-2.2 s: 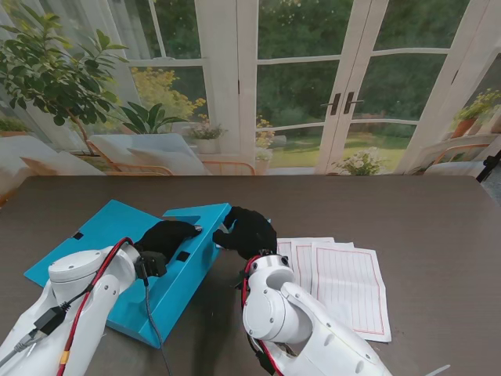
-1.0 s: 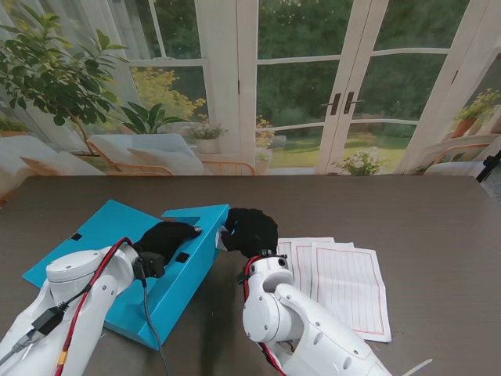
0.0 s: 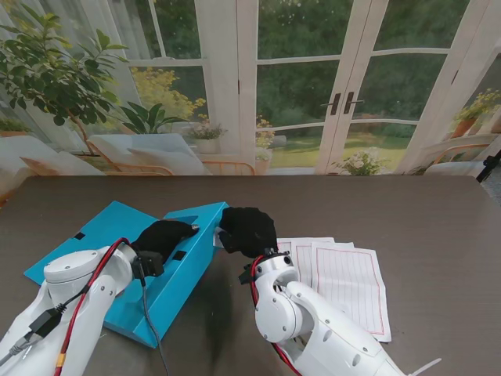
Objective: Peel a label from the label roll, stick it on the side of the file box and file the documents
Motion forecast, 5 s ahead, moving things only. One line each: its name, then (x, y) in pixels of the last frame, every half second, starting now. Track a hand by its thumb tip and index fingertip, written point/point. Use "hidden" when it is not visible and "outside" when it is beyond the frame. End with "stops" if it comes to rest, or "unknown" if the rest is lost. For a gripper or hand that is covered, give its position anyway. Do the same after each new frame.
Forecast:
robot's right hand: (225, 234) (225, 235) (224, 237) (223, 237) (222, 239) (221, 237) (218, 240) (218, 241) (215, 238) (214, 236) (219, 231)

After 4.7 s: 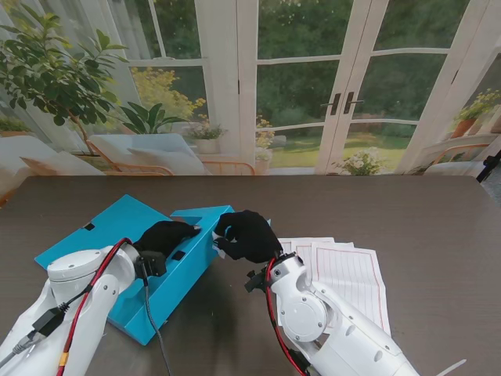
white label: (218, 244) (217, 241) (216, 239) (217, 235) stops
right robot hand: (215, 241)/(215, 233) (216, 238)/(217, 229) (216, 235)/(219, 226) (217, 232)/(221, 222) (217, 231)/(221, 222) (217, 232)/(222, 223) (220, 234)/(224, 224) (223, 238)/(223, 226) (223, 238)/(223, 223) (223, 237)/(223, 219) (225, 233)/(226, 214)

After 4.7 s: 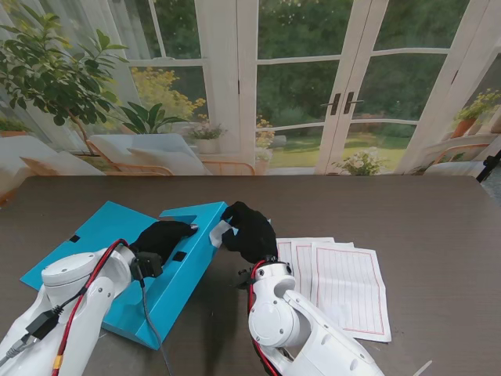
right robot hand: (223, 236)/(222, 218) (226, 230)/(229, 211) (230, 225)/(235, 205) (225, 228)/(228, 219) (219, 236)/(215, 230) (215, 242)/(209, 237) (212, 242)/(206, 238) (212, 237)/(207, 232) (213, 233)/(208, 227) (214, 230)/(210, 223) (217, 229)/(213, 222)

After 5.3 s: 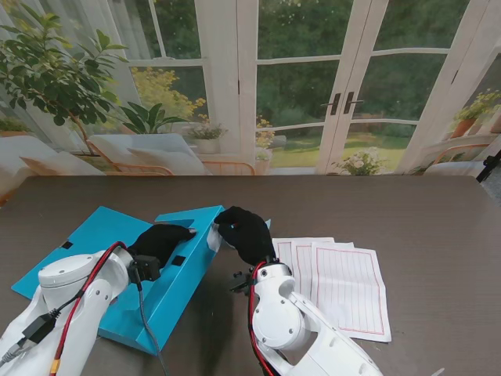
blue file box: (126, 269) (125, 269) (125, 270) (124, 270) (123, 270) (119, 271) (116, 273) (112, 274) (106, 274) (100, 274) (96, 275)
white label: (214, 237) (214, 237) (213, 237) (212, 236) (210, 236) (206, 237) (204, 239) (203, 239) (202, 240) (202, 242) (203, 244)
left robot hand: (195, 231)/(190, 236) (194, 231)/(190, 236) (194, 231)/(190, 236) (193, 231)/(189, 236) (190, 232)/(186, 237) (187, 233)/(182, 238) (185, 235)/(180, 239) (184, 235)/(180, 239) (184, 235)/(179, 239) (186, 237)/(180, 241) (188, 240)/(180, 244)
right robot hand: (218, 229)/(214, 222) (219, 230)/(215, 223) (218, 234)/(214, 227) (217, 238)/(212, 231) (220, 235)/(215, 226) (227, 228)/(222, 217) (232, 225)/(231, 214) (245, 226)/(242, 215) (258, 228)/(250, 217) (262, 228)/(253, 216) (265, 227)/(256, 215)

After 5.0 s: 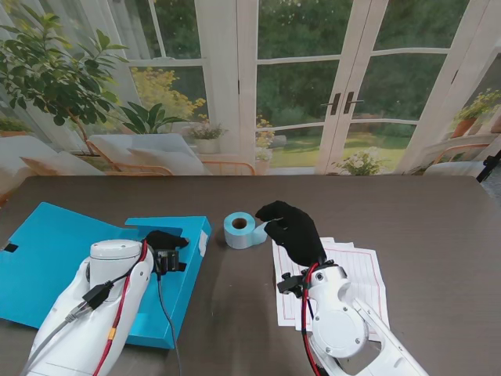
white label: (203, 244) (208, 249) (211, 253) stops
left robot hand: (188, 240)/(180, 244) (188, 243)/(182, 246) (186, 242)/(180, 243) (183, 232)/(180, 231) (187, 204)/(189, 201) (196, 209)/(199, 204) (205, 219)/(210, 212) (214, 225)/(219, 217) (221, 226)/(225, 219) (220, 230)/(224, 223) (220, 233)/(223, 226)
right robot hand: (265, 227)/(256, 215) (266, 227)/(257, 215) (267, 226)/(257, 215) (271, 225)/(262, 213) (286, 221)/(282, 208) (316, 234)/(318, 222) (352, 251)/(360, 239) (370, 263)/(384, 253) (369, 269)/(386, 262) (373, 272)/(387, 275) (374, 276)/(388, 283)

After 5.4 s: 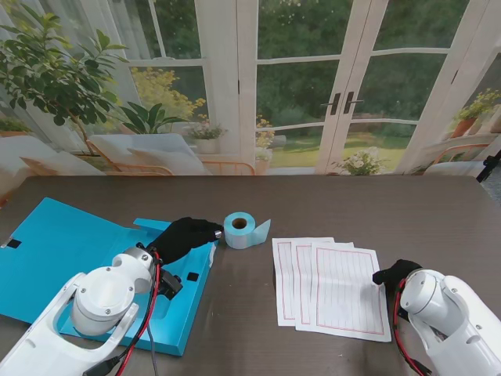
red-lined paper sheet: (348, 291) (348, 291) (349, 289) (349, 289) (348, 289) (343, 289) (338, 289) stops
left robot hand: (220, 234)/(223, 228) (221, 236)/(223, 230) (221, 237)/(223, 232) (222, 239)/(223, 233) (222, 241)/(223, 235) (223, 243)/(223, 238) (224, 244)/(223, 239) (223, 245)/(223, 241) stops
right robot hand: (373, 278)/(387, 286) (373, 287)/(387, 287) (374, 285)/(387, 288) (373, 280)/(386, 287) (372, 278)/(385, 286) (371, 278)/(382, 288) (371, 282)/(379, 288) (373, 275)/(379, 286) (373, 275)/(378, 288) (369, 279)/(377, 290) (366, 281)/(377, 291)

